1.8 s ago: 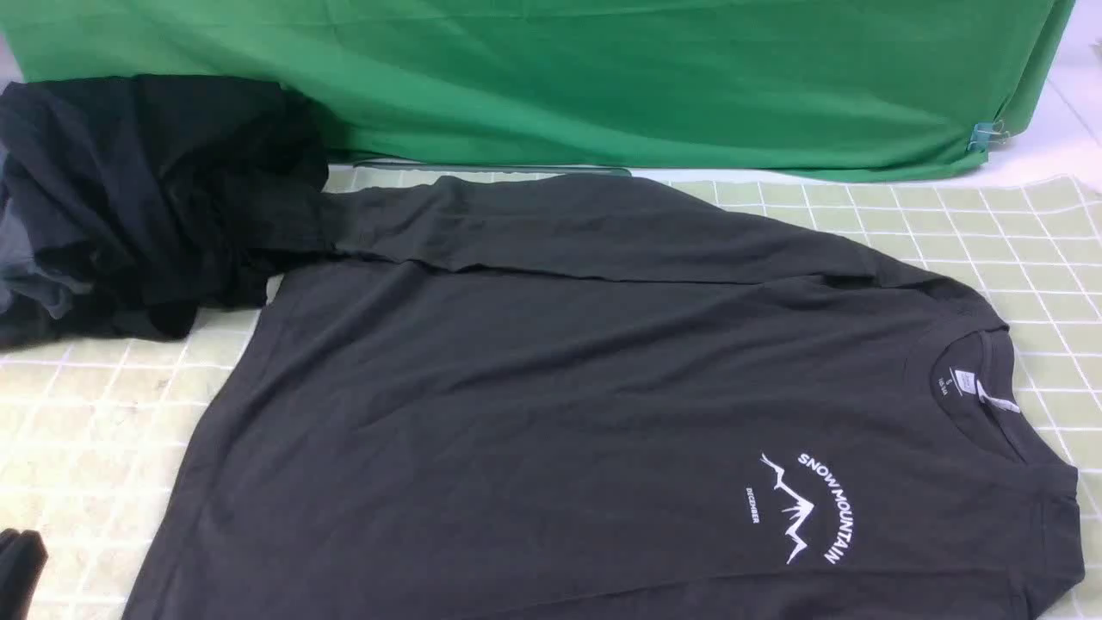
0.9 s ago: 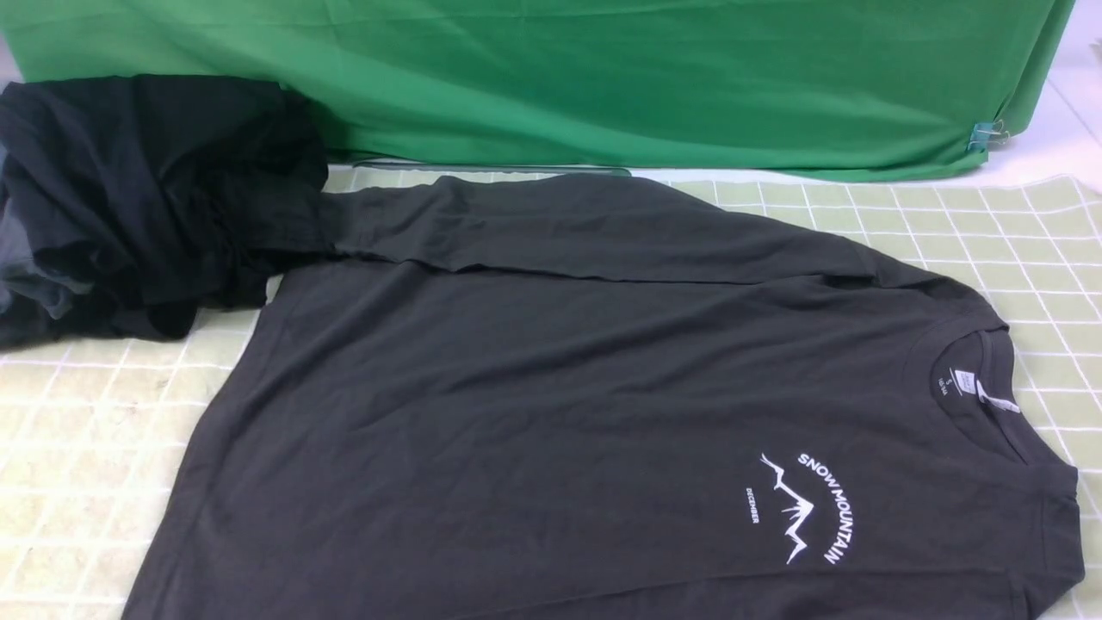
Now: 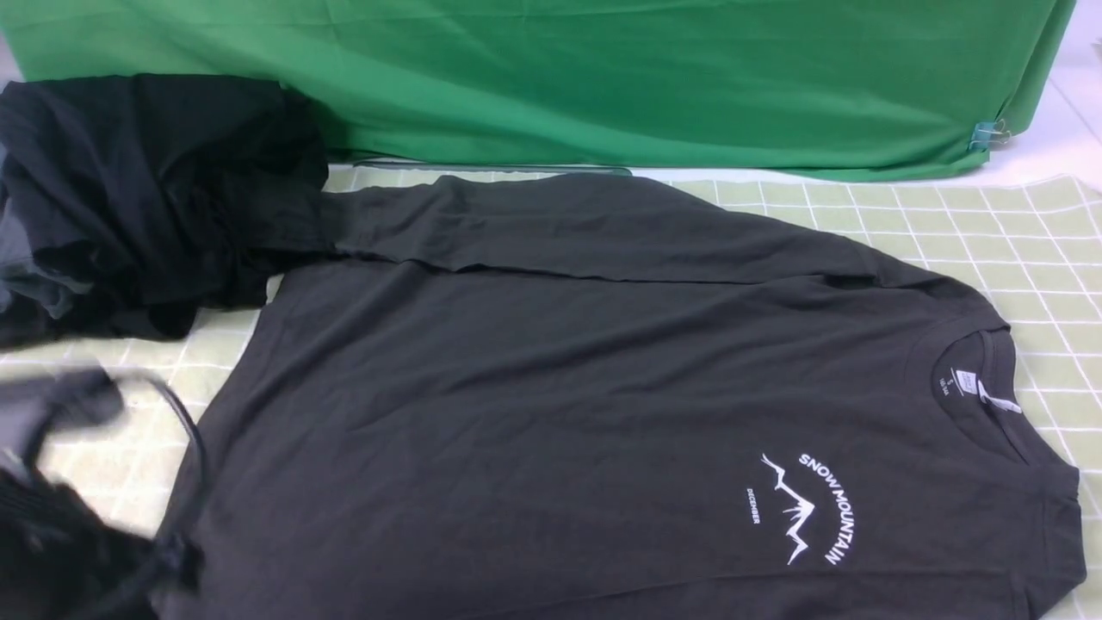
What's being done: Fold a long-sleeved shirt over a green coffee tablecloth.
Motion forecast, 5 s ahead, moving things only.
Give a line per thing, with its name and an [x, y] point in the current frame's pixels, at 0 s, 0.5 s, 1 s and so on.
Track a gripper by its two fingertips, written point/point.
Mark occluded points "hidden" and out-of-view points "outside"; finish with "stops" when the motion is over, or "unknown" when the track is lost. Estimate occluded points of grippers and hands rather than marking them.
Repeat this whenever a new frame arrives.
robot's left gripper: outside outside outside outside outside outside outside outside outside outside [234, 553]/[236, 553]
robot's right gripper: outside outside [992, 527]/[993, 527] [990, 516]/[992, 516] [990, 504]/[992, 503] stops

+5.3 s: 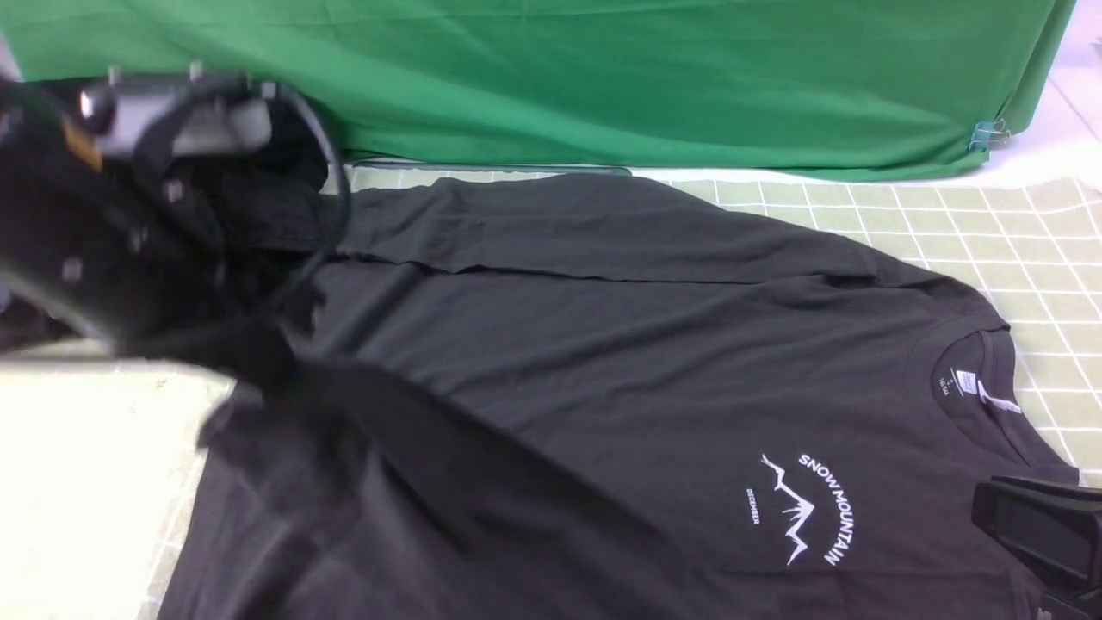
robot's left gripper: [272, 369]/[274, 369] [250, 268]/[252, 268] [271, 282]/[272, 282] [272, 283]/[273, 283] [272, 305]/[273, 305] [279, 326]/[281, 326] [226, 280]/[282, 278] [338, 264]/[384, 236] [369, 260]/[384, 247] [378, 202]/[380, 201] [309, 214]/[312, 214]
robot's right gripper: [986, 500]/[992, 499] [992, 556]/[1000, 552] [769, 617]/[818, 570] [703, 616]/[741, 576] outside outside outside outside/[832, 599] outside/[833, 601] outside/[832, 596] [778, 613]/[833, 571]

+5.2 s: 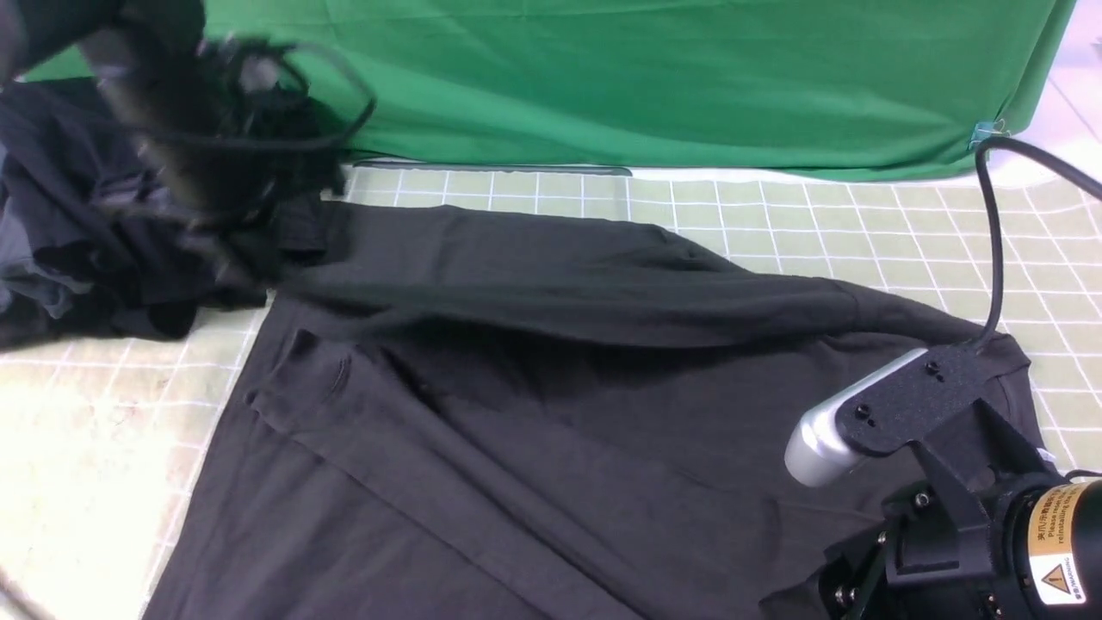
dark grey long-sleeved shirt: [579, 444] [576, 446] [574, 447] [573, 448] [573, 448] [568, 453] [566, 454] [565, 465] [572, 442] [581, 390] [586, 360]
robot's left gripper: [270, 265]/[272, 265] [255, 397]/[259, 397] [221, 452]/[283, 443] outside outside outside outside outside [67, 394]/[71, 394] [207, 218]/[210, 217] [251, 224]/[258, 223]
robot's right gripper: [777, 611]/[834, 572] [777, 610]/[834, 572] [770, 600]/[827, 562] [770, 600]/[827, 562] outside/[865, 572] outside outside outside [798, 523]/[803, 519] [754, 267]/[758, 264] [692, 258]/[701, 253]

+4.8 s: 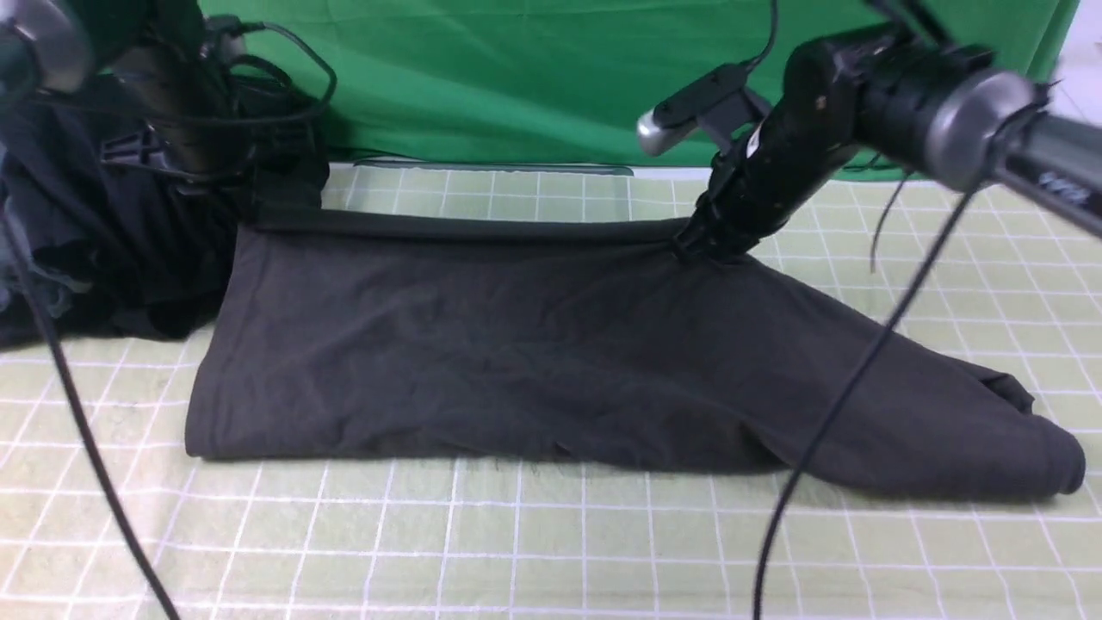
robot's left gripper: [243, 210]/[246, 210] [208, 197]/[250, 196] [263, 164]/[265, 164] [293, 402]/[293, 402] [286, 412]/[287, 412] [286, 412]/[286, 412] [278, 404]/[278, 404] [321, 277]/[321, 277] [314, 296]/[314, 296] [235, 224]/[236, 224] [293, 406]/[294, 406]
robot's right gripper: [709, 248]/[713, 245] [686, 252]/[721, 232] [903, 167]/[906, 166] [980, 357]/[1028, 355] [943, 395]/[979, 394] [998, 342]/[999, 342] [1012, 316]/[1061, 308] [963, 247]/[964, 247] [859, 305]/[859, 305] [1021, 393]/[1050, 392] [1004, 433]/[1074, 440]

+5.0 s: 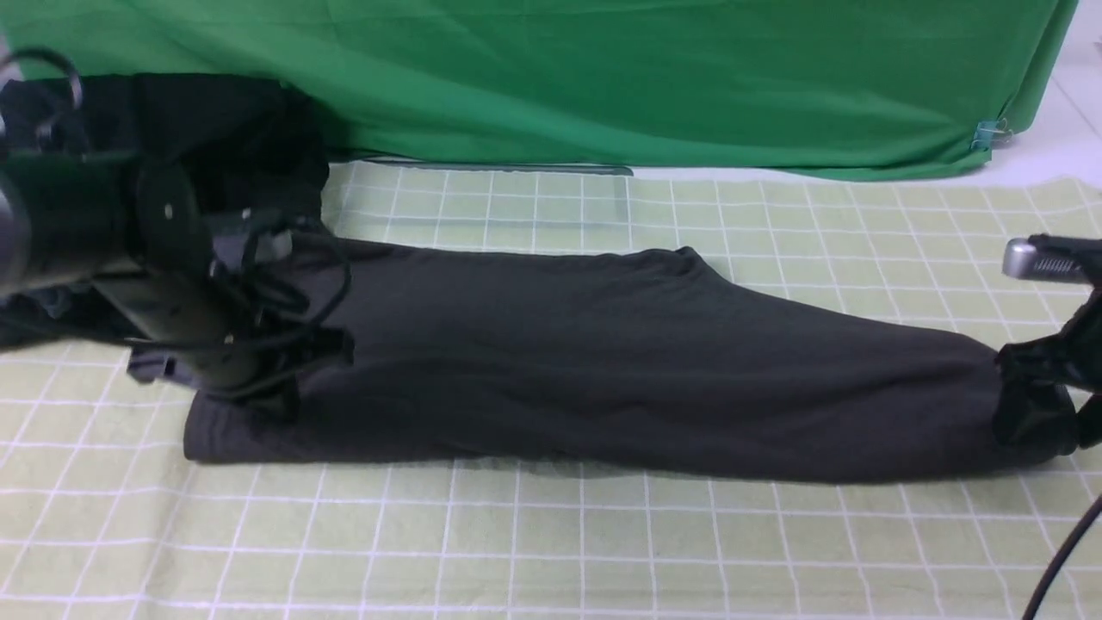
dark grey long-sleeved shirt: [592, 365] [592, 368] [592, 371] [592, 374] [603, 372] [614, 370] [602, 371] [558, 377] stops
robot's left gripper: [293, 406]/[294, 406] [285, 428]/[285, 428] [255, 385]/[256, 385] [247, 404]/[247, 404] [229, 397]/[230, 397] [222, 373]/[223, 373] [237, 366]/[238, 365] [238, 360]/[239, 360] [249, 331]/[250, 331] [365, 288]/[395, 282] [380, 380]/[402, 379]
robot's right gripper: [1004, 433]/[1074, 440] [1071, 461]/[1089, 461] [1056, 367]/outside [995, 435]/[1057, 443] outside [1029, 264]/[1032, 265] [583, 220]/[586, 220] [404, 320]/[433, 320] [507, 149]/[532, 145] [742, 283]/[743, 283] [745, 280]/[746, 280]

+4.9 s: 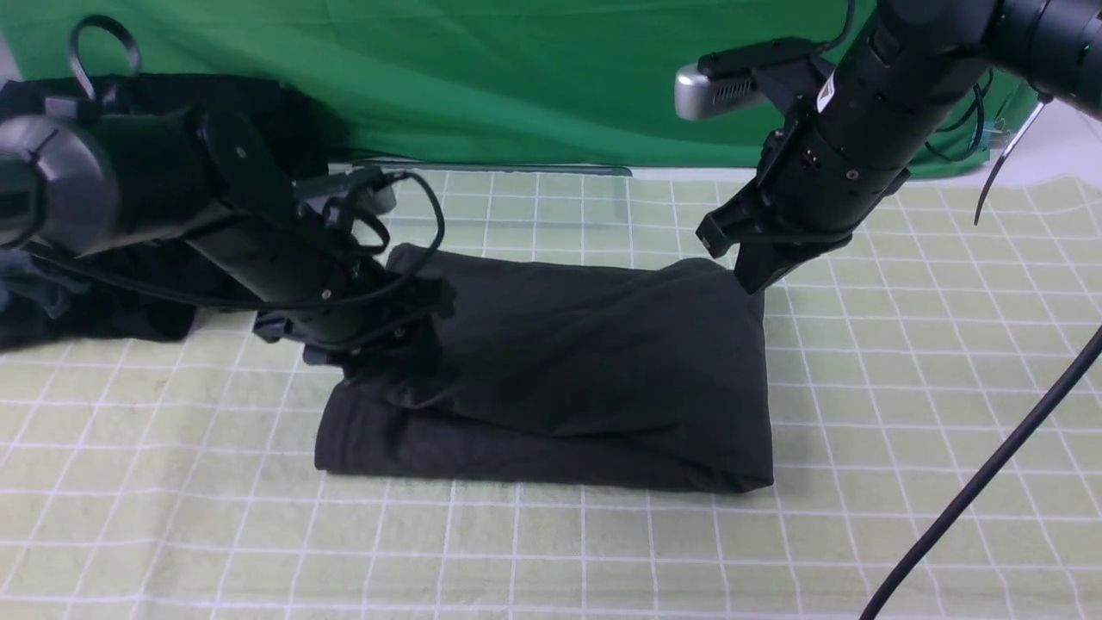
robot's left gripper: [397, 364]/[442, 358] [374, 361]/[377, 361] [361, 372]/[371, 372] [319, 351]/[396, 348] [363, 359]/[409, 354] [366, 303]/[368, 302] [327, 314]/[358, 311] [386, 336]/[392, 336] [376, 409]/[376, 409] [266, 242]/[266, 242] [43, 445]/[43, 445]
robot's right gripper: [746, 279]/[746, 279] [750, 290]/[751, 290] [742, 321]/[743, 320] [729, 346]/[730, 345] [727, 343]/[728, 343] [727, 343]/[729, 342] [711, 385]/[713, 384] [715, 428]/[716, 428] [756, 477]/[757, 476] [942, 128]/[943, 127] outside

